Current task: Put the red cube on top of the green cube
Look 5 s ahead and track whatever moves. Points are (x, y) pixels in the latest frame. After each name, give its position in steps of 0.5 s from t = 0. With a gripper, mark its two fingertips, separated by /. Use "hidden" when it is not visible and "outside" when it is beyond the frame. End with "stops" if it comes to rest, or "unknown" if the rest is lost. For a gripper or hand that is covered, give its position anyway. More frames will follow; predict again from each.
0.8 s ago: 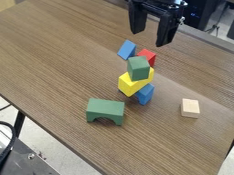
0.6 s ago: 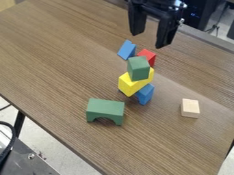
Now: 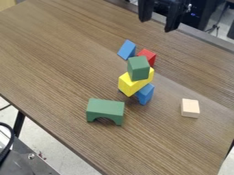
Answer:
red cube: (146, 58) (146, 58) (146, 58) (146, 58) (146, 58) (146, 58) (148, 61) (149, 41) (149, 23) (143, 34) (134, 43)
black robot gripper: (144, 21)/(168, 31) (136, 36)/(161, 47) (132, 47)/(157, 57) (131, 48)/(157, 57) (132, 49)/(156, 57) (137, 51)/(158, 58) (140, 55)/(157, 60) (140, 35)/(157, 39) (139, 14)/(156, 20) (133, 23)/(149, 31) (125, 32)/(141, 40)

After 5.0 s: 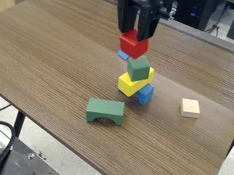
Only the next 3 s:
red cube: (134, 43) (136, 45) (140, 45) (143, 46) (141, 49) (138, 52) (135, 55)
black robot gripper: (125, 32)/(141, 40) (129, 33)/(145, 41) (134, 32)/(150, 41) (137, 32)/(153, 40) (132, 29)/(153, 38) (128, 27)/(152, 36) (123, 24)/(151, 34)

